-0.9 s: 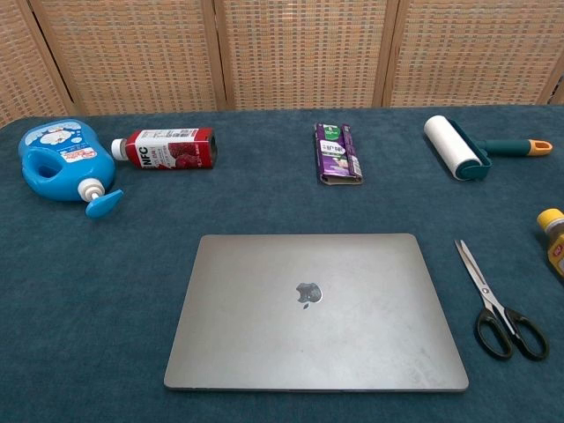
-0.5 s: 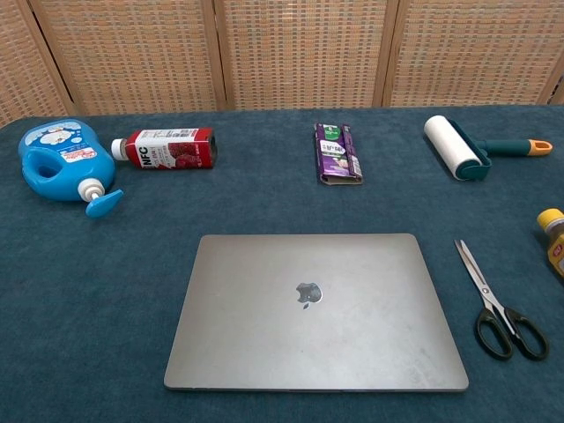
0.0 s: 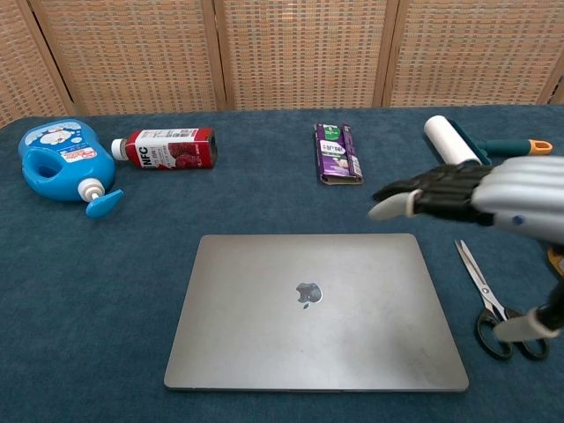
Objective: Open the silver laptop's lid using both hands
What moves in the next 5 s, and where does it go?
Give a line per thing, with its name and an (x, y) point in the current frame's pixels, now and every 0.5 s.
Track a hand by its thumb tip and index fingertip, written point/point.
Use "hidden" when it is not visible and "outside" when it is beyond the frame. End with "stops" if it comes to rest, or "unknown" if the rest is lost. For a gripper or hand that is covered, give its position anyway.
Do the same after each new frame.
silver laptop: (313, 312) (313, 312) (313, 312) (312, 309) (304, 285) (301, 262) (303, 253) (304, 250) (304, 246) (305, 239) (299, 217)
left robot hand: outside outside outside outside outside outside (1, 177)/(86, 167) (66, 212)/(129, 234) (145, 246)/(193, 274) (186, 271)/(225, 297) (200, 277)/(234, 303)
right robot hand: (495, 332)/(370, 215) (367, 393)/(245, 304) (347, 398)/(237, 319) (337, 397)/(234, 324) (324, 341)/(240, 292) (321, 259)/(254, 220) (324, 213)/(267, 168) (324, 198)/(270, 154) (324, 189)/(272, 145) (326, 173)/(275, 129) (315, 127)/(271, 85)

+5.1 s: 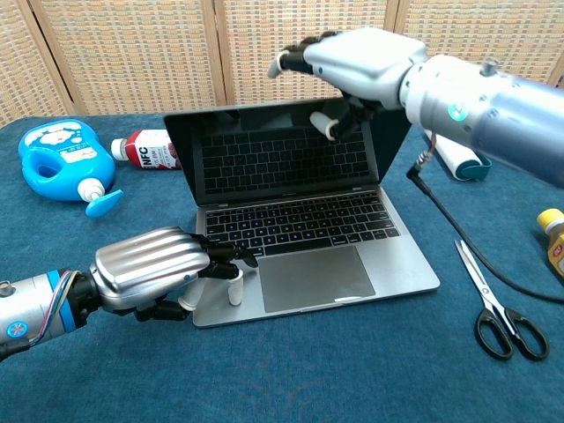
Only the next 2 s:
silver laptop: (298, 212) (295, 196) stops
left robot hand: (202, 278)/(235, 303) (211, 281)/(241, 307) (213, 281)/(242, 308) (193, 295)/(247, 253) (61, 275)/(122, 161)
right robot hand: (312, 116)/(270, 75) (302, 91)/(271, 58) (298, 76)/(270, 43) (334, 85)/(302, 8) (486, 105)/(513, 14)

